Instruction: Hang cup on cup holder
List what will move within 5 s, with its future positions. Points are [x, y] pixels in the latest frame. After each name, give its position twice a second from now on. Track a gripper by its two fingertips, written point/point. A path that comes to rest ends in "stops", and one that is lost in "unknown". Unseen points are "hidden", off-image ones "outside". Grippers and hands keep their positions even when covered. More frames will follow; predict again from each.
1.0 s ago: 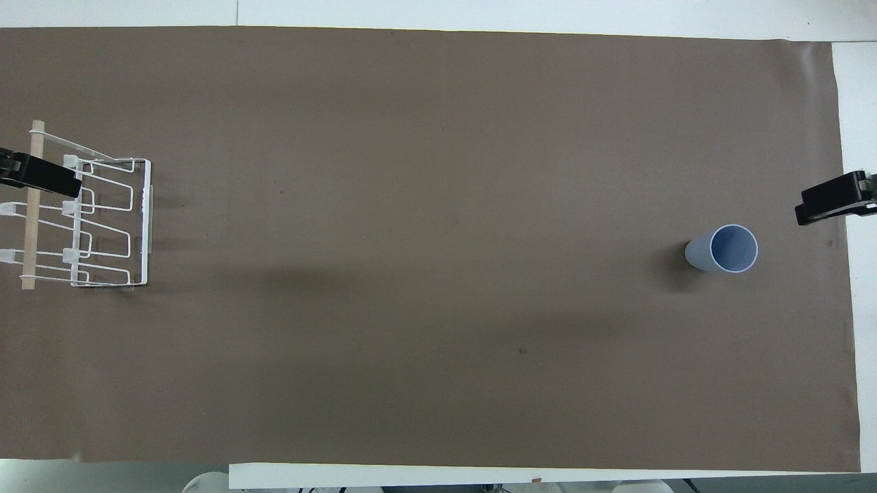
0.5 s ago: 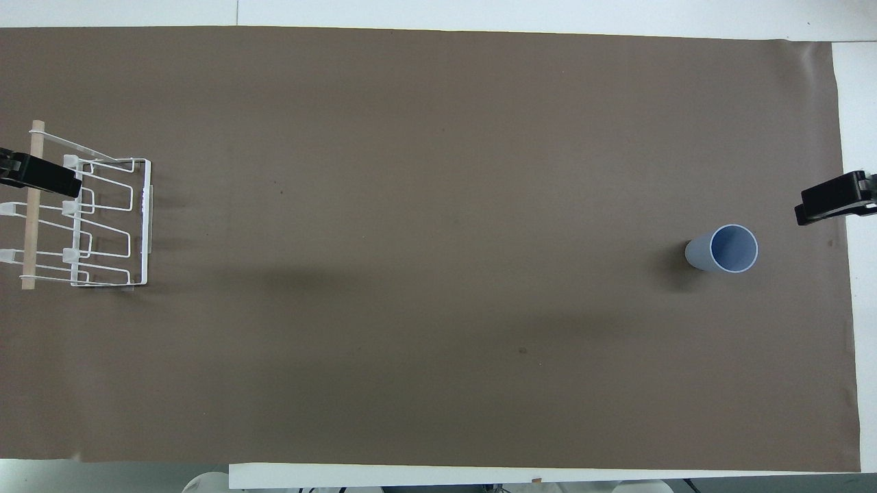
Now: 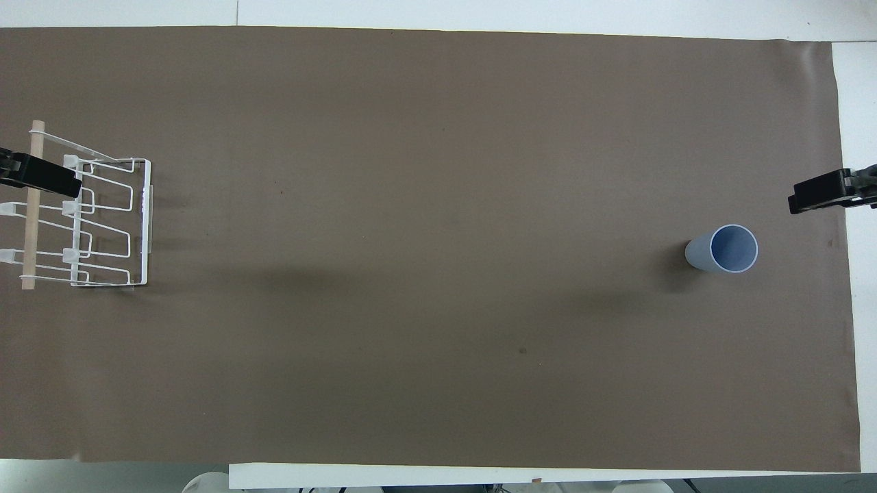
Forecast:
blue cup: [722, 249] [722, 249] [722, 249] [722, 249] [715, 246] [627, 223] [483, 197] [372, 215] [341, 223] stops
left gripper: [79, 179]/[77, 192] [79, 179]/[77, 192] [79, 179]/[77, 192] [79, 179]/[77, 192] [79, 187]/[75, 199] [109, 192]/[61, 213] [186, 178]/[126, 230] [259, 154]/[235, 237] [314, 165]/[298, 251] [343, 186]/[331, 262] [350, 188]/[339, 258]
right gripper: [789, 199]/[792, 211] [750, 221]/[752, 232] [731, 238]/[737, 235] [725, 247]/[732, 241] [725, 243]/[730, 238] [649, 222]/[652, 222] [515, 202]/[517, 209] [393, 226]/[394, 234] [357, 236]/[358, 243] stops

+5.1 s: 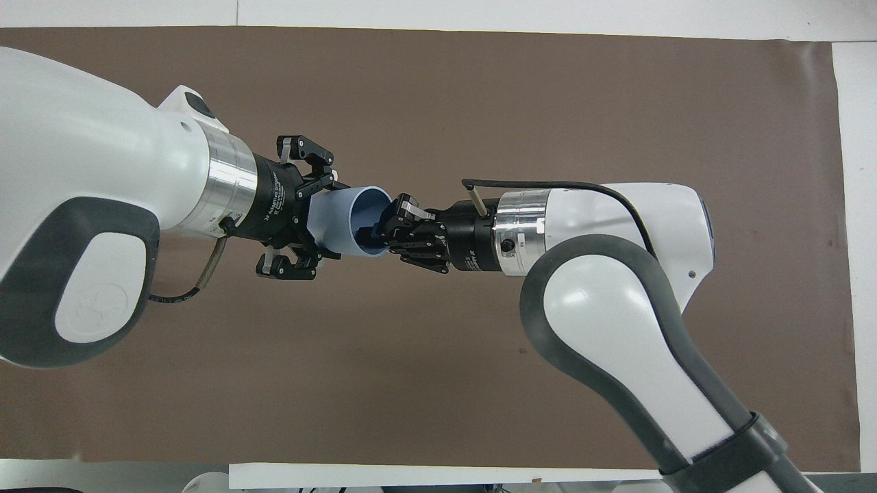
blue cup: [343, 220] [350, 202] [248, 191] [130, 166] [62, 131] [47, 126] [40, 132] [53, 136] hidden hidden [95, 170]
left gripper: [351, 188]/[340, 256] [350, 169]/[343, 239] [250, 160]/[238, 223] [138, 139]/[119, 192] [71, 108]/[50, 155] [56, 104]/[30, 152] [46, 109]/[19, 158] [55, 111]/[30, 161] [66, 110]/[30, 155] [77, 113]/[26, 151] [89, 139]/[12, 173]
right gripper: [358, 233]/[359, 241] [388, 179]/[415, 218] [553, 142]/[590, 180] [695, 179]/[725, 195] [785, 204]/[788, 214] [791, 214]/[794, 226] [780, 221]/[783, 233] [775, 225]/[778, 237] stops

